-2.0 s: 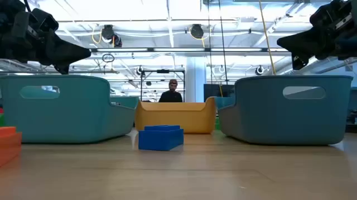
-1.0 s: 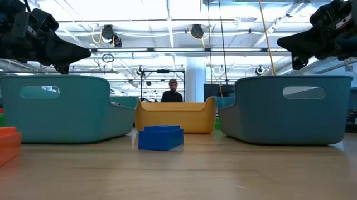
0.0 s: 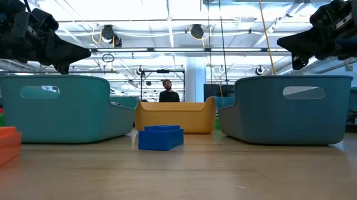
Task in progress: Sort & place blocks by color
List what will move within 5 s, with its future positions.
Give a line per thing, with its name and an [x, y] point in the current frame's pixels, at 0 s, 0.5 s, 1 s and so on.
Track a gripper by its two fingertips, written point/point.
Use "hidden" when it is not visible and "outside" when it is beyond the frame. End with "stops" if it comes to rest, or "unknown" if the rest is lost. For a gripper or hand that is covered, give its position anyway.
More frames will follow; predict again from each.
green block: [224, 123] [224, 123] [224, 123] [224, 123] [224, 123] [224, 123] [224, 123] [224, 123] [224, 123] [225, 120] [216, 85]
robot's left gripper: [91, 54]/[90, 53] [91, 52]/[90, 50] [91, 35]/[90, 33] [103, 35]/[103, 32] [135, 33]/[139, 25] [142, 37]/[146, 28] [144, 30]/[149, 21] [144, 34]/[147, 26] [145, 32]/[148, 23] [143, 36]/[146, 28] [137, 44]/[142, 39]
robot's right gripper: [280, 48]/[280, 48] [280, 48]/[280, 48] [279, 47]/[279, 47] [269, 38]/[269, 40] [240, 53]/[243, 55] [227, 93]/[229, 92] [233, 109]/[233, 108] [232, 119]/[233, 118] [228, 123]/[228, 121] [230, 126]/[229, 125] [220, 84]/[220, 85]

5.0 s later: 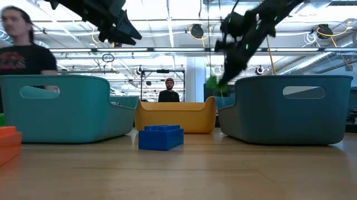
green block: [216, 85] [202, 63] hidden hidden hidden hidden hidden hidden hidden hidden hidden
robot's left gripper: [137, 44]/[142, 39] [141, 37]/[147, 30] [143, 34]/[148, 26] [143, 34]/[147, 26] [143, 34]/[148, 26] [145, 32]/[148, 23] [147, 24]/[149, 13] [141, 15]/[142, 3] stops
robot's right gripper: [220, 84]/[220, 85] [204, 80]/[205, 81] [202, 83]/[205, 86] [232, 78]/[239, 77] [262, 95]/[272, 93] [269, 102]/[280, 99] [269, 104]/[283, 103] [274, 111]/[291, 111] [279, 123]/[296, 124] [284, 125]/[294, 125] [258, 110]/[263, 110]

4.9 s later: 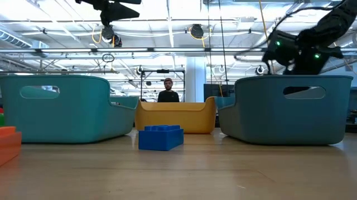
green block: hidden hidden [199, 75] [191, 76] [190, 73] [190, 73] [190, 73] [191, 75] [192, 77] [192, 77] hidden
robot's left gripper: [140, 15]/[141, 3] [140, 16]/[142, 4] [140, 14]/[143, 3] [140, 15]/[142, 4] [141, 12]/[143, 1] [141, 14]/[144, 5] [144, 41]/[147, 32] [151, 55]/[154, 46] [152, 49]/[156, 39] [153, 44]/[156, 34] [153, 44]/[156, 34]
robot's right gripper: [270, 118]/[275, 118] [217, 66]/[220, 70] [193, 79]/[196, 83] [191, 77]/[194, 81] [189, 74]/[192, 78] [190, 76]/[192, 78] [191, 76]/[192, 78] [194, 82]/[196, 83] [193, 80]/[195, 81] stops

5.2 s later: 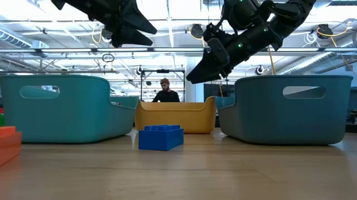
robot's left gripper: [153, 43]/[156, 33] [153, 44]/[156, 34] [155, 39]/[158, 28] [158, 33]/[161, 21] [161, 23]/[163, 9] [161, 23]/[163, 10] [161, 23]/[163, 10] [160, 19]/[162, 5] [156, 14]/outside [154, 17]/[154, 1] [153, 13]/outside
robot's right gripper: [191, 78]/[195, 81] [215, 54]/[218, 58] [235, 55]/[237, 60] [243, 59]/[245, 64] [267, 73]/[267, 78] [323, 70]/[320, 77] outside outside outside outside outside

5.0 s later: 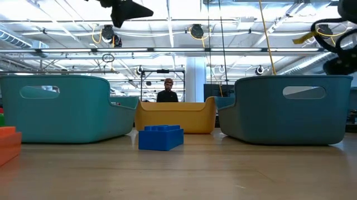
blue block: hidden [308, 47] [283, 70] hidden hidden hidden hidden hidden hidden hidden hidden
robot's left gripper: [153, 13]/outside [154, 13]/outside [151, 16]/outside [151, 16]/[150, 0] [151, 17]/[150, 1] [153, 13]/outside [157, 12]/outside [158, 3]/outside [162, 17]/outside [167, 18]/[171, 1] [162, 23]/[165, 4]
robot's right gripper: outside [297, 41]/[294, 47] [273, 67]/[269, 71] [279, 45]/[269, 64] outside/[330, 15] outside outside outside outside outside/[329, 19] [261, 61]/[253, 64]

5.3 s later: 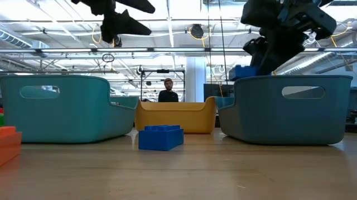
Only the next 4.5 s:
robot's left gripper: [150, 32]/[153, 12] [138, 39]/[140, 20] [112, 63]/[122, 56] [94, 88]/[106, 87] [91, 109]/[102, 110] [90, 119]/[102, 121] [86, 123]/[95, 125] [107, 83]/[110, 83] [93, 111]/[105, 113] [90, 121]/[99, 123]
robot's right gripper: [258, 73]/[252, 75] [261, 85]/[249, 87] [229, 46]/[223, 57] [214, 20]/[210, 35] [211, 16]/[206, 29] [212, 19]/[208, 32] [214, 22]/[208, 34] [219, 18]/[213, 32] [225, 24]/[218, 38] [232, 35]/[223, 46]

